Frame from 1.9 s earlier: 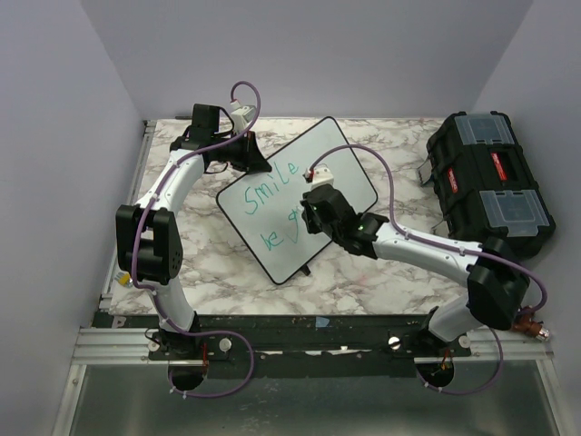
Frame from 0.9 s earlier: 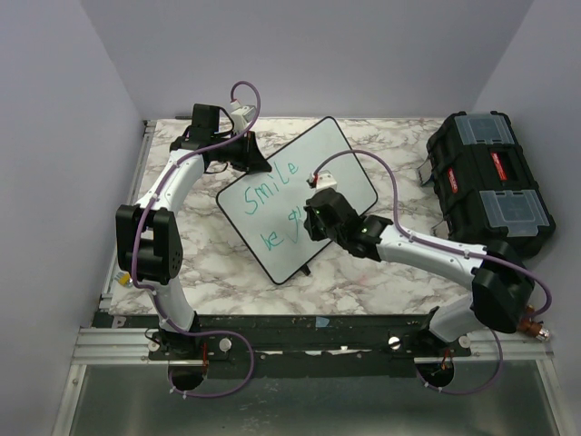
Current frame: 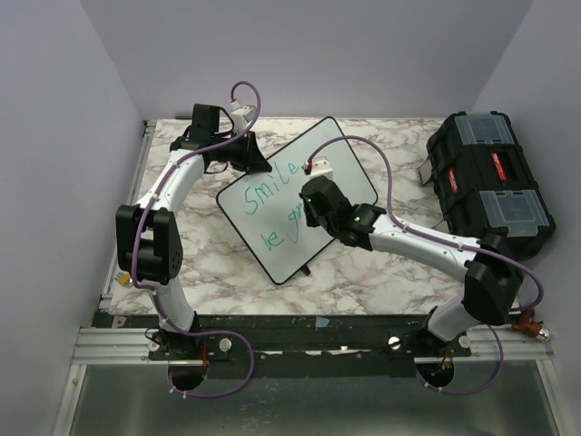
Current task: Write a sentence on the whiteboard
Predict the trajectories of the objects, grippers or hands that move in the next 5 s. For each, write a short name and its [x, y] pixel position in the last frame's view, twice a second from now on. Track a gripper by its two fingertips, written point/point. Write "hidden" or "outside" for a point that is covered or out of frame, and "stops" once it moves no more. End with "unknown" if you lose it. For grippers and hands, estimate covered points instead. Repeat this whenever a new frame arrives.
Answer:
white marker with green tip: [309, 202] [339, 190] [328, 208] [325, 209] [323, 210] [320, 209] [321, 211] [324, 215] [321, 208] [324, 215] [328, 213]
robot's right gripper: [307, 207]/[309, 207] [331, 189]/[333, 189] [322, 208]/[323, 207] [320, 208]/[321, 208] [318, 210]/[319, 209] [315, 207]/[316, 207] [313, 212]/[314, 211] [318, 215]/[320, 215] [316, 208]/[317, 207] [317, 211]/[319, 211] [324, 219]/[326, 218]

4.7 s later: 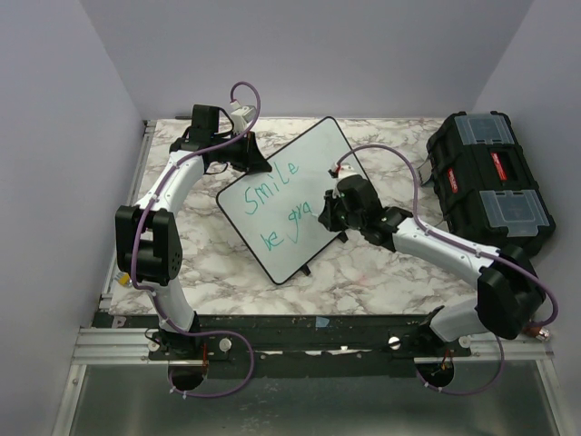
white marker with green tip: [326, 218] [329, 210] [326, 205] [324, 204] [323, 203] [324, 200] [324, 196] [320, 193] [322, 199] [328, 210] [330, 205]
robot's right gripper: [321, 218]/[323, 217] [325, 212]/[327, 211] [320, 203]/[321, 202] [318, 203]/[320, 203] [317, 203]/[319, 203] [320, 198]/[322, 198] [320, 197]/[322, 196] [313, 190]/[315, 190] [318, 199]/[320, 199] [324, 214]/[326, 214] [325, 205]/[327, 205]

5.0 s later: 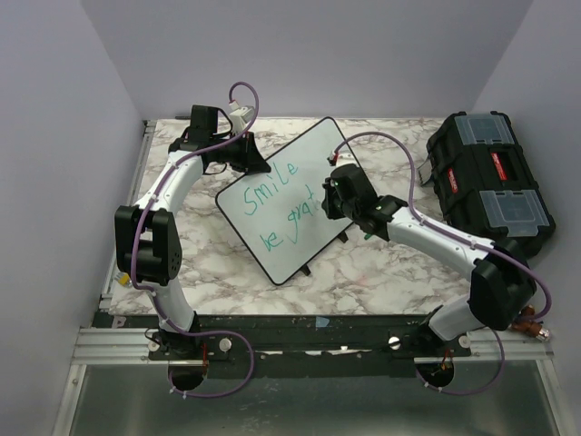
white marker with green tip: [330, 204] [330, 201] [329, 200] [330, 200] [331, 198] [328, 195] [330, 204] [332, 211] [338, 209] [340, 203] [339, 188]
robot's right gripper: [324, 204]/[326, 204] [325, 198]/[327, 198] [324, 201]/[326, 200] [325, 200]/[327, 199] [327, 197]/[329, 197] [322, 195]/[324, 195] [321, 203]/[323, 203] [326, 212]/[327, 211] [332, 210]/[334, 210] [337, 203]/[339, 202] [339, 185]/[341, 185]

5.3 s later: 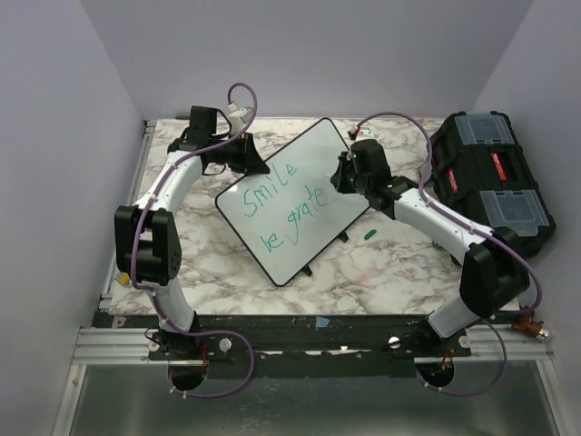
white marker with green tip: [339, 179] [333, 175] [334, 179] [337, 189] [341, 203] [345, 216] [340, 205] [337, 192] [335, 189] [336, 187] [342, 185]
robot's right gripper: [334, 179]/[335, 179] [328, 175]/[329, 175] [328, 180]/[330, 180] [331, 190]/[333, 190] [336, 205]/[338, 205] [338, 218]/[340, 218] [335, 214]/[336, 214] [331, 189]/[333, 189] [329, 189]/[331, 189] [333, 187]/[334, 187] [337, 185]/[339, 185]

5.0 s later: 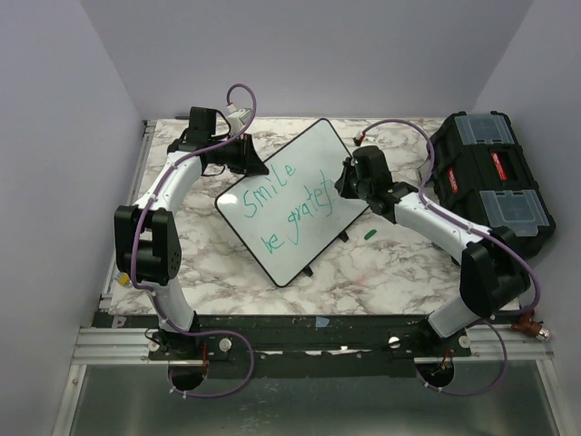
white marker with green tip: [342, 185] [344, 185] [346, 185] [348, 184] [351, 190] [349, 178] [349, 178] [351, 183] [353, 182] [352, 166] [348, 165]
robot's right gripper: [337, 185]/[339, 185] [341, 178]/[343, 178] [342, 178]/[344, 178] [342, 185]/[344, 185] [345, 190]/[346, 190] [342, 178]/[344, 178] [342, 176]/[344, 176] [345, 184]/[346, 184] [350, 185]/[352, 185] [348, 162]/[349, 162] [343, 165]/[345, 165]

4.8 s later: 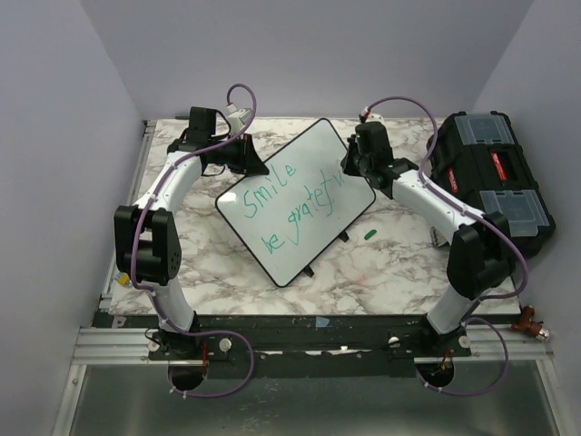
white marker with green tip: [349, 163] [348, 167] [349, 172] [351, 181] [355, 187] [355, 173] [363, 163] [360, 173] [357, 178] stops
robot's left gripper: [266, 170]/[268, 170] [266, 170]/[268, 170] [266, 170]/[268, 171] [266, 170]/[268, 171] [266, 170]/[268, 171] [266, 170]/[268, 170] [266, 170]/[268, 170] [265, 171]/[267, 171] [261, 173]/[264, 174] [252, 174]/[263, 179] [247, 164]/[269, 176]
robot's right gripper: [344, 163]/[345, 163] [342, 165]/[343, 166] [342, 173]/[344, 173] [345, 182]/[347, 183] [349, 189]/[351, 189] [350, 175]/[352, 175] [361, 153]/[363, 153] [354, 175]/[356, 175] stops

